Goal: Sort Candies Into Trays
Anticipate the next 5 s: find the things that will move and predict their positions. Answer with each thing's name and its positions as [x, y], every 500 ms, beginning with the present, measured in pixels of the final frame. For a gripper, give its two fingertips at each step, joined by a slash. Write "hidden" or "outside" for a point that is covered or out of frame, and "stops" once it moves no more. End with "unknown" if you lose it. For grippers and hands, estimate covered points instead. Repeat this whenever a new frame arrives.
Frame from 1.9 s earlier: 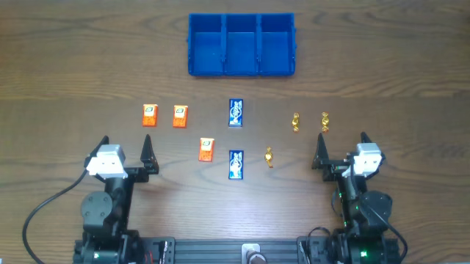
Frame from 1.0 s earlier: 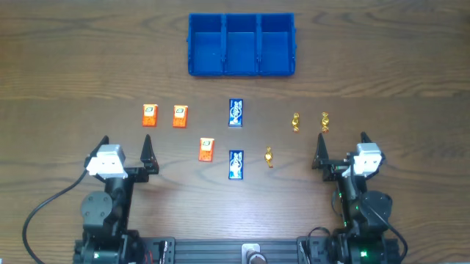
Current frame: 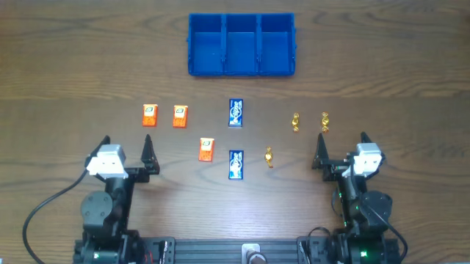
orange Tic Tac box: [150, 115] [150, 115] [150, 115] hidden hidden hidden [210, 55] stops
robot's left gripper: [113, 131]/[153, 134] [130, 86]/[164, 87] [143, 109]/[172, 109] [143, 111]/[163, 112] [149, 109]/[159, 109] [205, 19]/[217, 20] [178, 21]/[213, 20] [170, 109]/[199, 108] [177, 114]/[201, 113] [184, 109]/[195, 109] [211, 32]/[223, 32]

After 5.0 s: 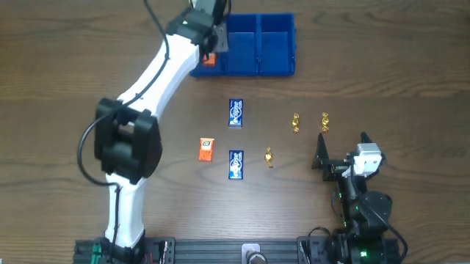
orange Tic Tac box: [206, 150] [206, 150] [206, 150] hidden hidden hidden hidden [195, 57] stops
robot's left gripper: [211, 32]/[223, 32] [200, 30]/[225, 29] [189, 102]/[226, 104] [201, 145]/[230, 146] [210, 147]/[221, 147] [203, 78]/[215, 77] [202, 28]/[214, 28] outside [62, 105]/[113, 103] [102, 133]/[142, 132] [102, 133]/[142, 132]

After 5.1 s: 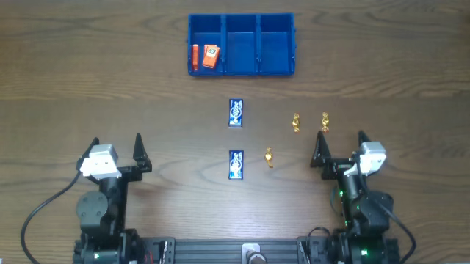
blue Eclipse gum pack: [236, 165] [236, 165] [236, 165] hidden hidden hidden hidden [242, 56] stops
robot's right gripper: [320, 132]/[357, 131] [233, 129]/[267, 121] [219, 172]/[252, 168] [233, 167]/[241, 167] [237, 32]/[248, 32] [236, 36]/[247, 35] [218, 65]/[256, 62] [224, 113]/[255, 113] [234, 115]/[243, 115] [246, 15]/[259, 15] [242, 32]/[253, 32]

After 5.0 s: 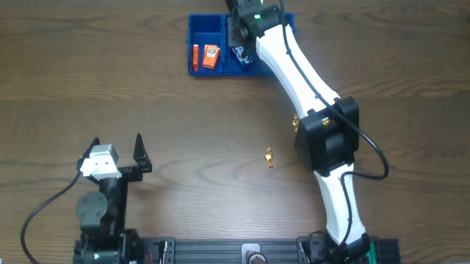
gold-wrapped candy: [269, 157] [269, 157] [269, 157] hidden hidden hidden hidden [267, 65] stops
robot's right gripper: [242, 32]/[253, 32] [232, 45]/[266, 41] [259, 143]/[292, 142] [256, 156]/[283, 156] [260, 158]/[274, 158] [265, 156]/[270, 156] [280, 12]/[286, 12] [269, 34]/[295, 34] [284, 124]/[309, 124] [284, 122]/[302, 123] [290, 121]/[295, 121]

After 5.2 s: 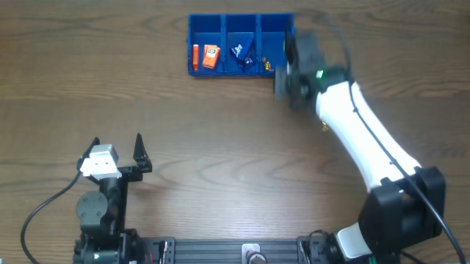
gold-wrapped candy: [325, 122] [325, 122] [325, 122] [325, 122] [325, 122] [325, 122] hidden hidden hidden [273, 56] [273, 56]
robot's right gripper: [284, 72]/[290, 72] [273, 28]/[283, 28] [306, 63]/[337, 64] [310, 118]/[336, 121] [316, 119]/[332, 121] [317, 119]/[322, 119] [272, 21]/[279, 21] [273, 33]/[285, 33] [326, 10]/[368, 13] [328, 130]/[369, 128] [311, 139]/[348, 131]

